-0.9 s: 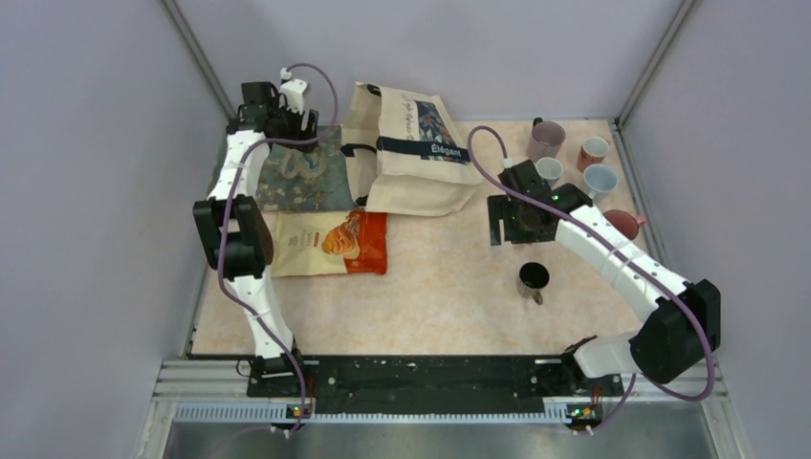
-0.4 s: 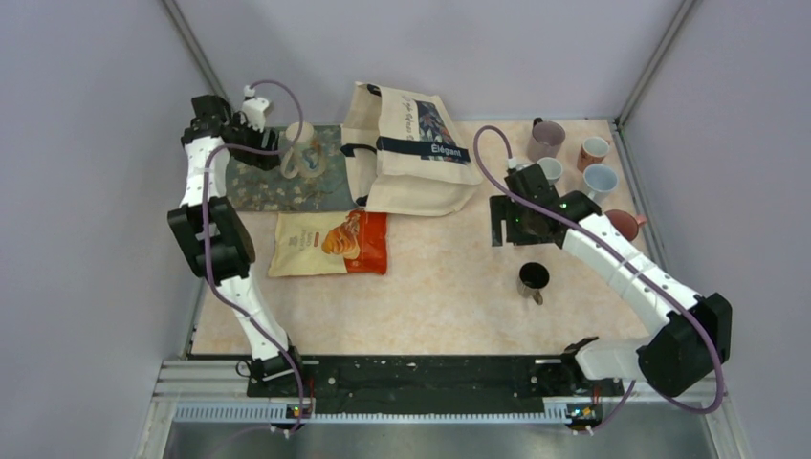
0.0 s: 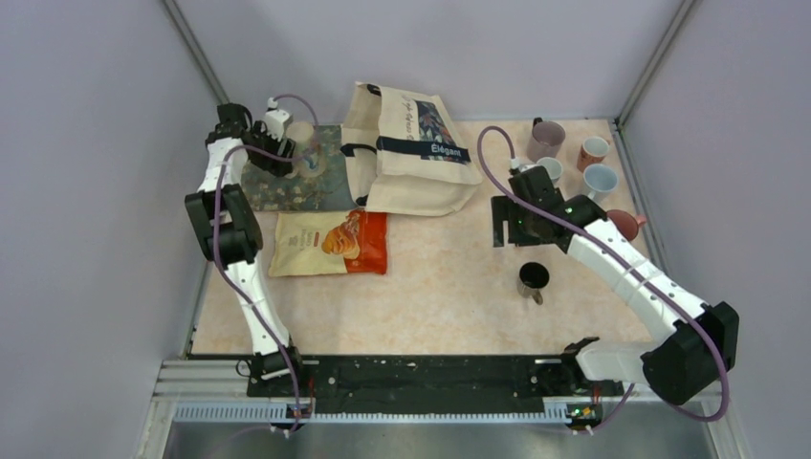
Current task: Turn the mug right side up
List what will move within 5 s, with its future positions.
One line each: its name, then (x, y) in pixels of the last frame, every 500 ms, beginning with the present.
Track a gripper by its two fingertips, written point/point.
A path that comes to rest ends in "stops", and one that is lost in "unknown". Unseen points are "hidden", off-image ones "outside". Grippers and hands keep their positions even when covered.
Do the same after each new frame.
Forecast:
large cream patterned mug: (304, 151) (308, 147) (297, 174) (309, 175) (318, 172) (335, 176) (433, 166) (594, 231) (596, 270) (594, 286) (586, 283)
robot's left gripper: (273, 159)/(292, 170) (287, 165)/(290, 167) (290, 196)/(294, 195) (306, 203)/(309, 201) (317, 206)/(319, 204) (307, 198)/(321, 195) (288, 201)/(312, 203) (285, 205)/(310, 207) (285, 210)/(311, 214) stops
robot's right gripper: (498, 239)/(529, 237) (498, 237)/(530, 235) (431, 218)/(458, 212) (347, 207)/(365, 205) (314, 181)/(319, 182) (327, 177)/(329, 177) (403, 162)/(406, 161) (567, 201)/(571, 202) (582, 262)/(586, 263) (578, 273)/(581, 274) (573, 248)/(598, 259)

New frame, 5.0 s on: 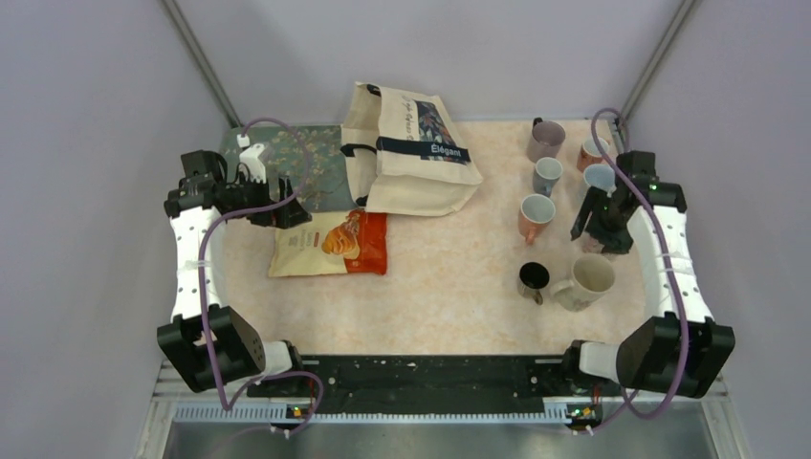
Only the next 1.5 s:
robot's left gripper: (284, 211)/(310, 216) (275, 210)/(305, 213) (256, 235)/(291, 232) (251, 240)/(286, 233)
robot's right gripper: (575, 238)/(602, 250) (514, 197)/(546, 192) (512, 204)/(547, 196) (521, 217)/(556, 212)

